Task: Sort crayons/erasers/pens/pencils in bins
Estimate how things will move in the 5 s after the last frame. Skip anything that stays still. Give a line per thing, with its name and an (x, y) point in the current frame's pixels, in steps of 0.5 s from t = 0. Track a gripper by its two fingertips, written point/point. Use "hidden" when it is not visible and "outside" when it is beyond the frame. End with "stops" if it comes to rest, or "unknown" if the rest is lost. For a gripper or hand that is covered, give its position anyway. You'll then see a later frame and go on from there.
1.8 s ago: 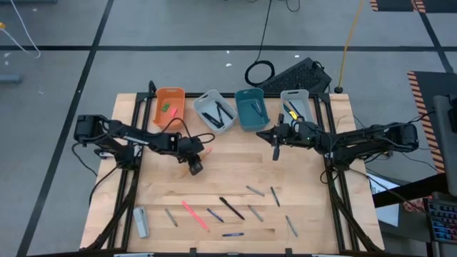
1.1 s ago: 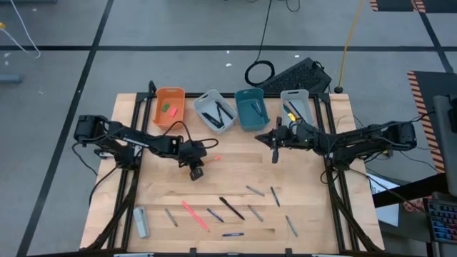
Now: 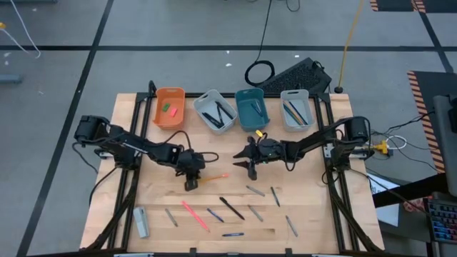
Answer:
orange pencil: (208, 179) (208, 179) (211, 178) (209, 178) (209, 178) (208, 178) (208, 182) (207, 186) (207, 186) stops
robot's left gripper: (199, 173)/(200, 178) (183, 181)/(184, 187) (186, 181)/(187, 183) (187, 183)/(187, 184) (187, 181)/(187, 183) (187, 182)/(187, 183) (186, 181)/(186, 182) (186, 188)/(186, 190) (185, 197)/(185, 198) (186, 195)/(186, 196) (186, 194)/(186, 194)
robot's right gripper: (233, 163)/(233, 158) (232, 167)/(232, 161) (232, 168)/(232, 162) (232, 168)/(232, 162) (232, 168)/(232, 162) (232, 168)/(232, 162) (233, 168)/(233, 162) (232, 170)/(232, 160) (230, 171)/(230, 162) (228, 174)/(228, 165) (230, 181)/(229, 172)

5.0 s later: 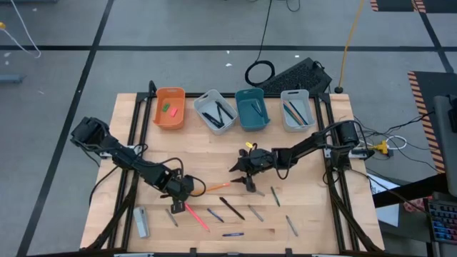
orange pencil: (210, 188) (210, 188) (210, 188) (211, 187) (212, 185) (215, 178) (240, 140) (282, 101) (288, 105) (293, 109) (293, 109)
robot's left gripper: (186, 194)/(186, 194) (186, 193)/(186, 193) (187, 193)/(187, 193) (187, 193)/(187, 193) (183, 187)/(184, 192) (185, 172)/(185, 174) (195, 159)/(195, 159) (195, 146)/(195, 146) stops
robot's right gripper: (230, 181)/(229, 172) (227, 185)/(226, 176) (227, 186)/(226, 181) (225, 185)/(225, 184) (225, 185)/(225, 183) (228, 175)/(228, 174) (250, 143)/(251, 142) (291, 116)/(293, 116) (299, 118)/(300, 117) (300, 121)/(301, 121) (302, 120)/(303, 120)

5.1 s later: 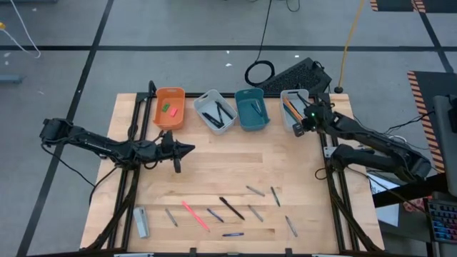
robot's left gripper: (195, 147)/(195, 147) (195, 148)/(195, 148) (195, 145)/(195, 145) (194, 140)/(194, 140) stops
robot's right gripper: (301, 121)/(303, 120) (301, 121)/(306, 119) (301, 115)/(307, 113) (292, 126)/(292, 126) (278, 155)/(278, 155) (275, 177)/(275, 177) (272, 190)/(277, 187) (271, 194)/(276, 191) (277, 189)/(279, 188) (278, 185)/(279, 184) (263, 169)/(264, 168)

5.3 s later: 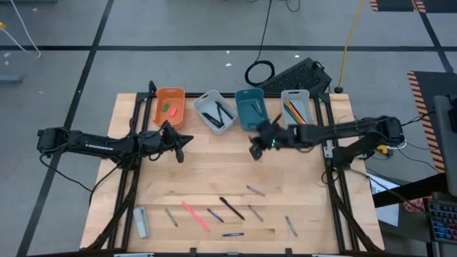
robot's right gripper: (251, 140)/(252, 139) (252, 102)/(253, 101) (253, 102)/(255, 101) (250, 105)/(252, 104) (250, 106)/(252, 104) (257, 135)/(257, 135) (258, 150)/(258, 150) (259, 158)/(259, 158) (256, 166)/(256, 166) (258, 180)/(258, 180) (258, 194)/(261, 189)

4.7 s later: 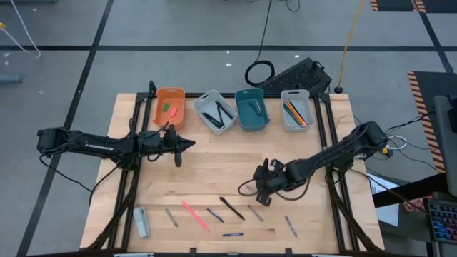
gray crayon: (255, 191) hidden hidden hidden hidden hidden hidden hidden hidden hidden (251, 114)
robot's right gripper: (260, 185)/(260, 184) (258, 195)/(260, 189) (258, 196)/(260, 190) (260, 195)/(260, 194) (259, 193)/(259, 192) (258, 182)/(258, 181) (255, 141)/(255, 140) (255, 110)/(255, 109) (255, 113)/(255, 112) (252, 113)/(254, 111) (258, 108)/(260, 105)

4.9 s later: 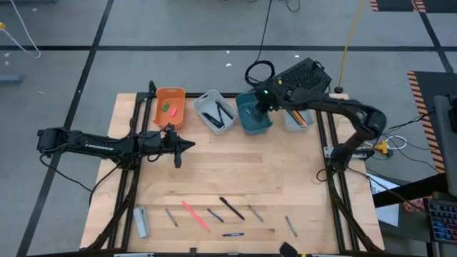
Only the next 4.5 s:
robot's right gripper: (255, 106)/(259, 103) (265, 123)/(265, 123) (270, 126)/(270, 126) (269, 128)/(269, 128) (269, 129)/(269, 129) (269, 129)/(269, 129) (264, 135)/(264, 135) (261, 153)/(261, 153) (259, 168)/(259, 168) (262, 170)/(262, 170)

